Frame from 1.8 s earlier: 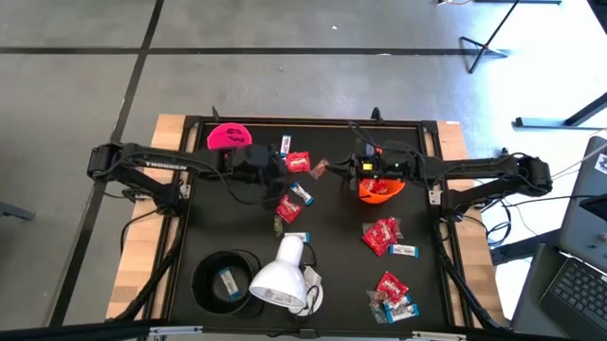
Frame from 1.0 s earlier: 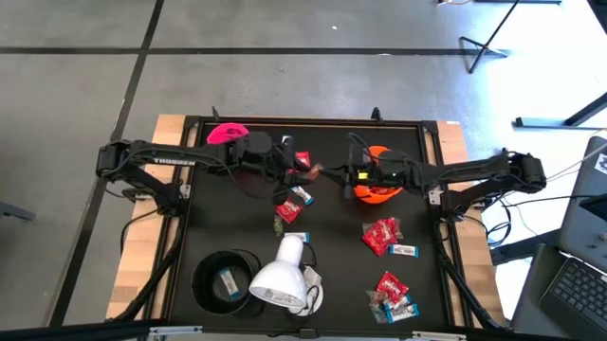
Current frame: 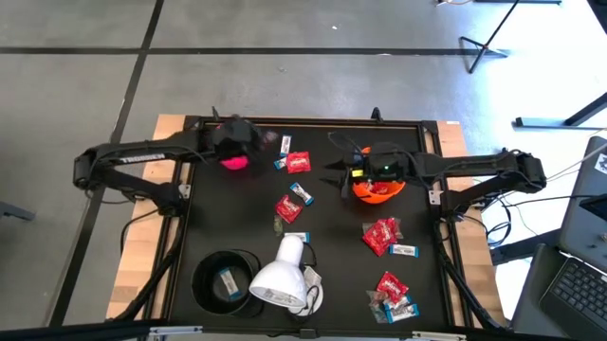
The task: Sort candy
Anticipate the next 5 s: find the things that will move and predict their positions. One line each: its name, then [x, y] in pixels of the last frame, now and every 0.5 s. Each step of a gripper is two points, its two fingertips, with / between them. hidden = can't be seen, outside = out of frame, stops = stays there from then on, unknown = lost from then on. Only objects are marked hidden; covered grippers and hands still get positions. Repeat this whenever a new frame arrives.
clear-wrapped reddish candy: [268, 138] [239, 144] hidden hidden [232, 151] stops
left gripper: [266, 141]/[265, 137] [236, 149]/[244, 141] [244, 163]/[253, 153] [258, 193]/[266, 181] [273, 222]/[278, 209] [277, 228]/[281, 215] [278, 228]/[282, 216] [278, 231]/[282, 217] stops
right gripper: [320, 179]/[323, 166] [320, 185]/[322, 172] [330, 189]/[335, 176] [353, 212]/[352, 198] [377, 234]/[370, 220] [378, 241]/[370, 225] [374, 243]/[365, 225] stops

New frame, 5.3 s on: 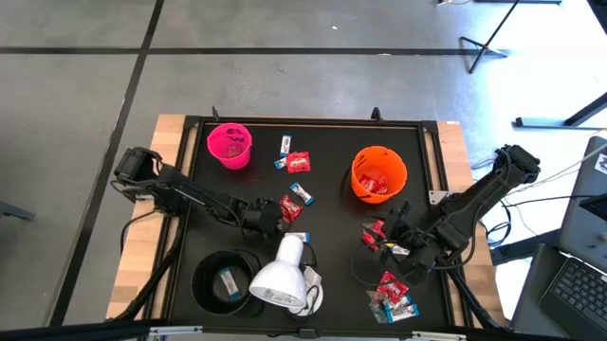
clear-wrapped greenish candy: [281, 224] [282, 224] [283, 223] [283, 217] [273, 199] [257, 174] [240, 148] [235, 145] [232, 148] stops
left gripper: [280, 228]/[283, 221] [281, 226]/[283, 221] [282, 225]/[284, 221] [281, 219]/[283, 215] [272, 201]/[274, 197] [255, 176]/[258, 172] [239, 150]/[242, 146] [249, 164]/[254, 158] [266, 188]/[273, 178] [284, 212]/[291, 199] [286, 207]/[290, 200]

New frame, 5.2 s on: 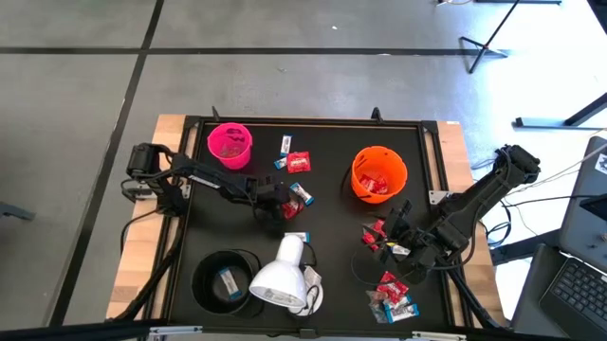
red candy packet: [291, 207] [292, 199] [295, 176] stops
left gripper: [287, 206]/[289, 201] [286, 198]/[287, 194] [288, 179]/[288, 175] stops
right gripper: [373, 243]/[363, 225] [373, 243]/[363, 225] [373, 242]/[367, 224] [354, 230]/[356, 214] [333, 213]/[335, 199] [327, 197]/[330, 185] [326, 185]/[332, 174] stops

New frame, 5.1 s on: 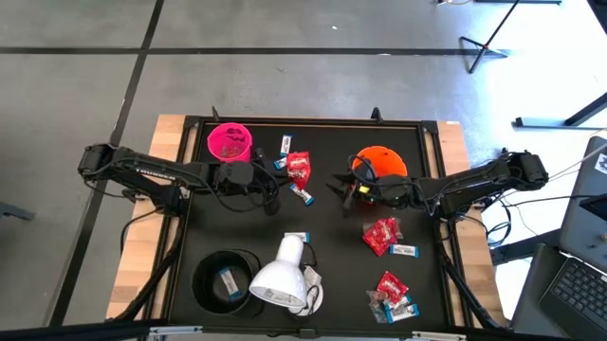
red candy packet: [299, 174] [301, 177] [304, 179] [306, 181] [308, 181] [310, 179] [323, 175] [365, 172] [373, 180] stops
right gripper: [326, 184]/[332, 173] [321, 184]/[325, 174] [315, 184]/[319, 174] [309, 185]/[312, 174] [308, 182]/[309, 178] [309, 179]/[310, 176] [322, 174]/[323, 171] [365, 167]/[366, 163] [377, 170]/[381, 162] [377, 192]/[381, 182] [376, 219]/[381, 207]

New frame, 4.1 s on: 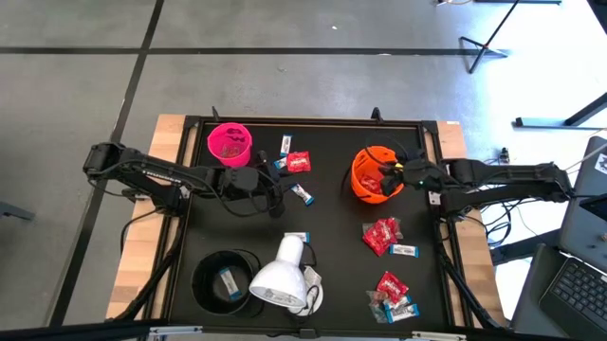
red candy packet: [384, 230] [384, 230] [384, 230] hidden hidden hidden hidden [380, 232] [378, 233] [377, 228] [374, 216]
right gripper: [377, 170]/[382, 162] [377, 197]/[381, 187] [376, 224]/[380, 212] [374, 235]/[377, 220] [374, 241]/[374, 225] [374, 241]/[373, 225] [376, 241]/[374, 226] [380, 239]/[379, 228] [381, 237]/[380, 232] [381, 233]/[380, 228] [379, 222]/[380, 218]

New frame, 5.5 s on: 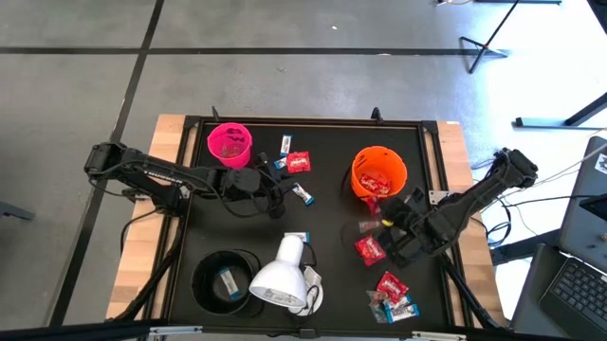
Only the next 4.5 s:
red candy packet: [372, 204] [381, 182] [377, 173] stops
red candy packet: [370, 250] [370, 250] [370, 250] [370, 250] [370, 250] [369, 249] [365, 249] [356, 249] [365, 225] [386, 187]
right gripper: [377, 211]/[379, 207] [378, 187]/[385, 181] [372, 179]/[384, 170] [365, 241]/[369, 228] [365, 255]/[367, 240] [363, 253]/[365, 243] [362, 252]/[363, 248] [356, 253]/[358, 249] [367, 230]/[370, 227] [388, 194]/[391, 190]

